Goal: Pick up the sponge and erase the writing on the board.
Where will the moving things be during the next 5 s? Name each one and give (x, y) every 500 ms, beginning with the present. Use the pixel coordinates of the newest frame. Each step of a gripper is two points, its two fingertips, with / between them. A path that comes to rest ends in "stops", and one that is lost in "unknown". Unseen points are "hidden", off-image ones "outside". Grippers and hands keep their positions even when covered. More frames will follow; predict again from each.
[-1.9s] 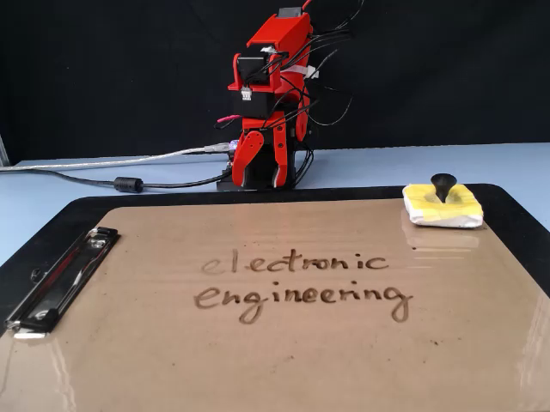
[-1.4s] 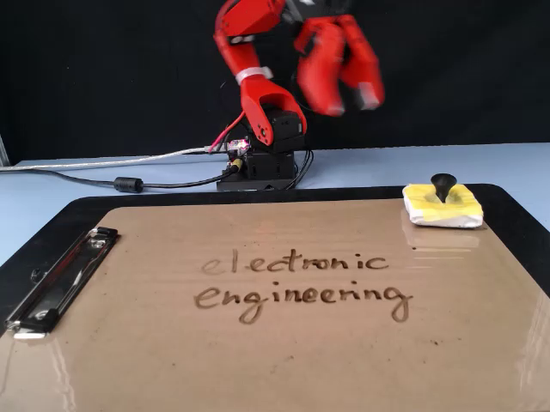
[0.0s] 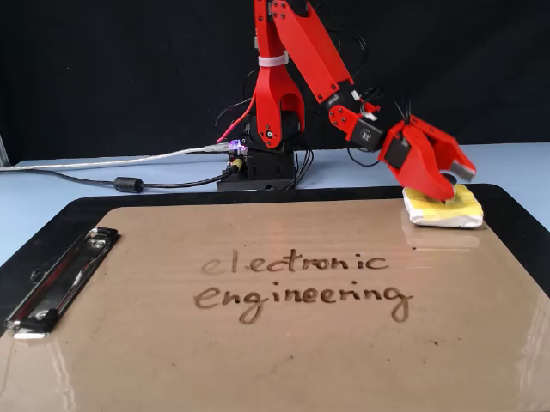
yellow sponge with black knob: (443, 204) (431, 207) (420, 209) (408, 211) (301, 256) (257, 305) (208, 299) (230, 242) (235, 231) (214, 246) (199, 270)
red robot gripper: (449, 197)/(472, 177) (441, 202)/(459, 187) (432, 207)/(446, 197) (424, 211)/(433, 207) (300, 257)/(319, 258) (240, 310)/(262, 310) (184, 303)/(202, 306) (211, 247)/(226, 249) (216, 234)/(229, 237) (192, 249)/(205, 251) (174, 270)/(189, 273)

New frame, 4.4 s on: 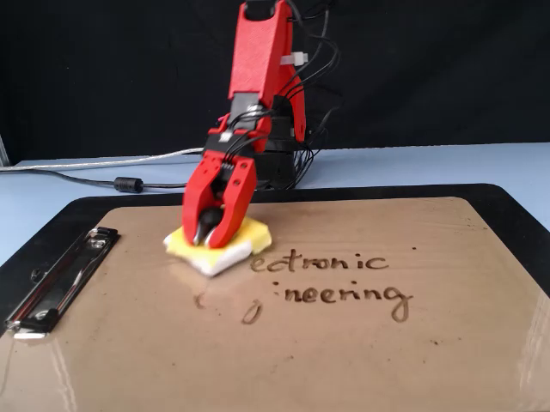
yellow sponge with black knob: (217, 241) (202, 265) (187, 289) (214, 299) (241, 309) (267, 318) (277, 287) (288, 257) (302, 246) (311, 228) (309, 233)
red robot gripper: (195, 245)/(209, 246) (178, 266)/(192, 269) (161, 288)/(175, 291) (190, 300)/(207, 303) (219, 313)/(238, 315) (247, 326)/(269, 327) (262, 295)/(281, 295) (276, 264)/(293, 263) (292, 253)/(309, 251) (306, 234)/(321, 232) (302, 239)/(317, 236)

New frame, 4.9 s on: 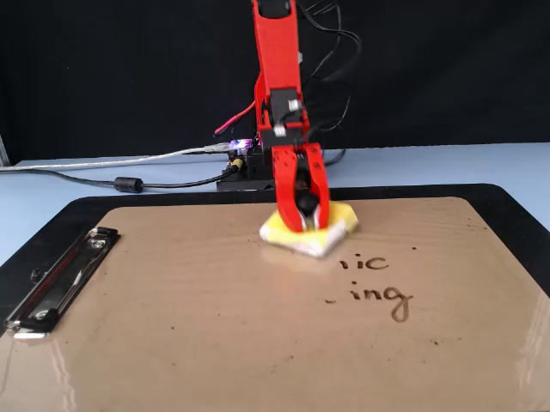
yellow sponge with black knob: (309, 225) (308, 264) (318, 296) (358, 294) (368, 272) (390, 263) (454, 303) (398, 287) (370, 233) (423, 210) (427, 203)
red robot gripper: (302, 231)/(317, 228) (301, 270)/(318, 269) (312, 302)/(331, 301) (357, 299)/(377, 294) (369, 278)/(388, 272) (395, 272)/(413, 264) (469, 312)/(489, 303) (405, 296)/(425, 289) (375, 243)/(391, 235) (437, 216)/(448, 207) (443, 208)/(457, 194)

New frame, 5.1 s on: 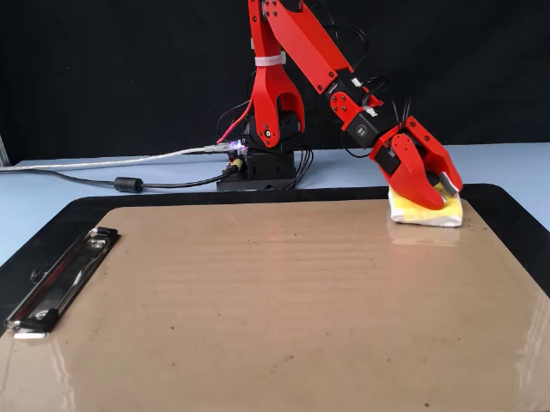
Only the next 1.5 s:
red robot gripper: (442, 207)/(456, 192) (467, 178)/(501, 151) (258, 170)/(294, 165) (256, 200)/(292, 197)

